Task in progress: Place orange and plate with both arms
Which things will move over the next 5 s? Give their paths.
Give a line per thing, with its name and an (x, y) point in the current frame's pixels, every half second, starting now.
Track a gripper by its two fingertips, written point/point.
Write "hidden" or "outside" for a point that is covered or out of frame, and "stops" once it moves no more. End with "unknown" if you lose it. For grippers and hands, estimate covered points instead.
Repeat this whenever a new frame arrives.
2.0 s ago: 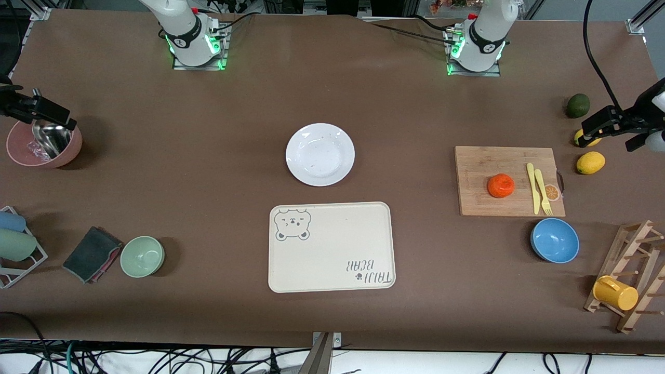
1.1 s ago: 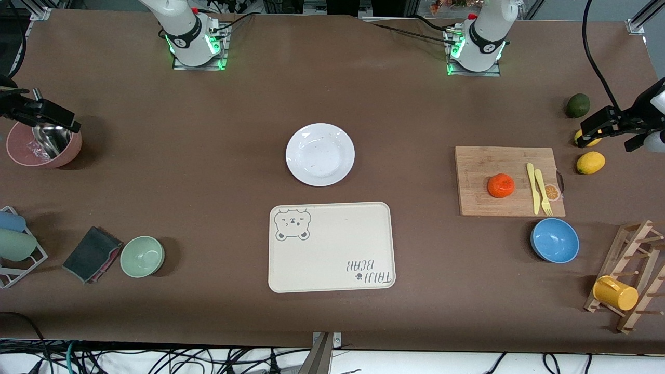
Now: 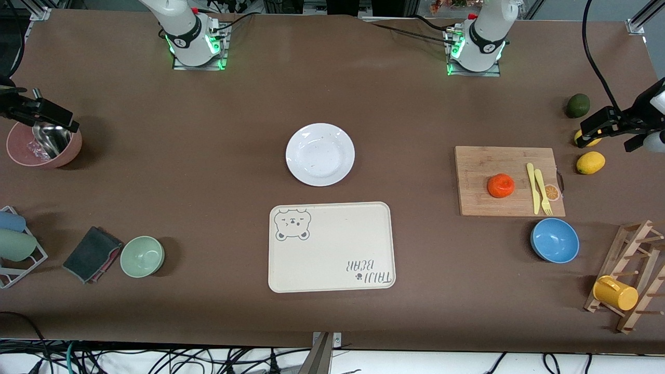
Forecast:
robot's left gripper: (580, 143)/(624, 147) (578, 144)/(622, 148) (579, 144)/(623, 148) (582, 144)/(627, 148) (581, 145)/(626, 149) (580, 146)/(624, 150) (575, 146)/(619, 151) (575, 149)/(618, 153) (564, 175)/(604, 178) (554, 185)/(592, 188) (515, 197)/(548, 201)

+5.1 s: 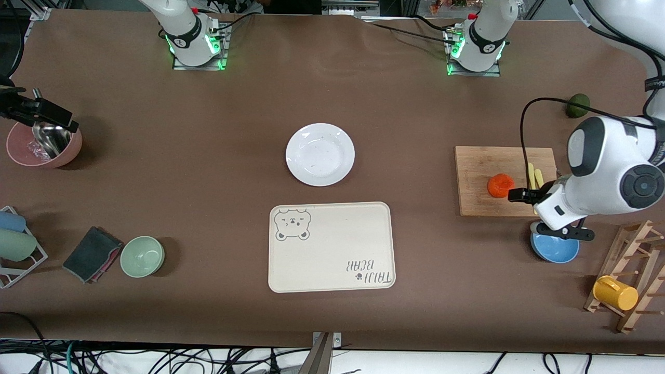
orange: (501, 186) (501, 186) (501, 186) (501, 186) (500, 187) (499, 190) (463, 194) (404, 187) hidden hidden (317, 147)
robot's left gripper: (512, 198)/(545, 202) (499, 193)/(529, 197) (496, 190)/(524, 191) (490, 184)/(517, 186) (488, 184)/(514, 185) (488, 186)/(509, 187) (457, 196)/(478, 195) (392, 185)/(413, 181) (340, 158)/(360, 153) (308, 141)/(327, 136) (305, 148)/(325, 143)

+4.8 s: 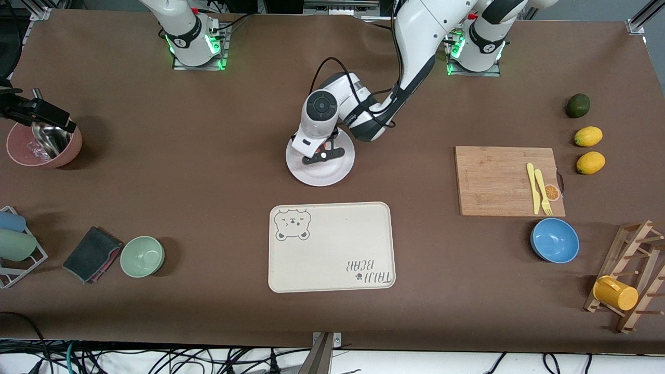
robot's left gripper: (303, 145)/(322, 140) (302, 151)/(328, 145) (308, 156)/(334, 149) (342, 171)/(371, 161) (403, 193)/(434, 185) (469, 202)/(501, 199) (528, 201)/(561, 201) (552, 185)/(590, 186) (549, 142)/(591, 143) (563, 126)/(605, 125) (569, 124)/(611, 123)
robot's right gripper: (33, 123)/(72, 129) (33, 123)/(72, 129) (33, 123)/(72, 129) (34, 123)/(73, 129) (37, 123)/(76, 128) (39, 125)/(77, 131) (54, 129)/(92, 134) (128, 135)/(162, 132) (190, 157)/(213, 151) (239, 156)/(257, 148) (259, 156)/(275, 147)

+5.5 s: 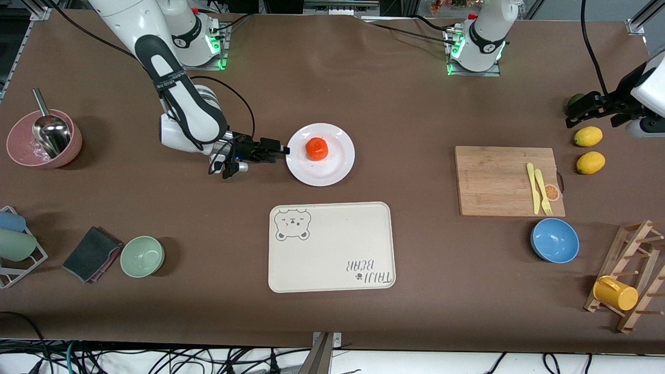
orange: (317, 149) (317, 149) (317, 149) (317, 149) (317, 149) (318, 151) (320, 170) (321, 207) (322, 244) (328, 244) (335, 243)
white plate: (320, 155) (320, 155) (320, 155) (320, 155) (321, 155) (322, 157) (322, 176) (323, 214) (323, 251) (329, 251) (336, 250)
robot's left gripper: (569, 124)/(610, 123) (567, 127)/(609, 126) (570, 134)/(612, 134) (572, 139)/(615, 138) (574, 144)/(618, 143) (570, 149)/(612, 148) stops
robot's right gripper: (277, 158)/(290, 151) (280, 159)/(293, 153) (289, 156)/(302, 150) (292, 156)/(301, 152) (296, 155)/(300, 153) (298, 155)/(299, 155) (300, 169)/(300, 169) (307, 210)/(308, 210) (298, 241)/(299, 241) (311, 237)/(312, 237) (313, 240)/(314, 240)

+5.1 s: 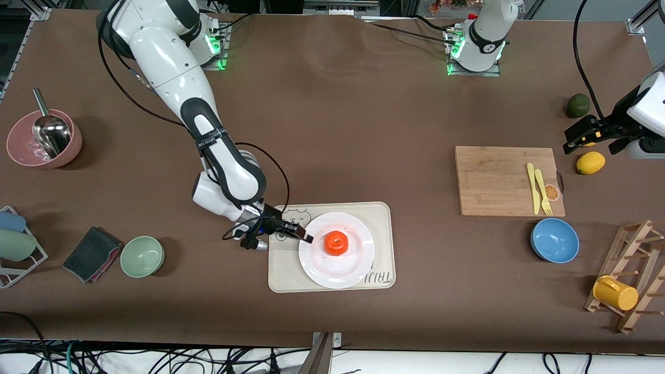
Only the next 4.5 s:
robot's right gripper: (312, 240)/(313, 240) (298, 244)/(311, 242) (272, 222)/(290, 216) (188, 185)/(207, 175) (114, 162)/(141, 150) (70, 131)/(109, 128) (67, 118)/(109, 116) (66, 120)/(107, 118) stops

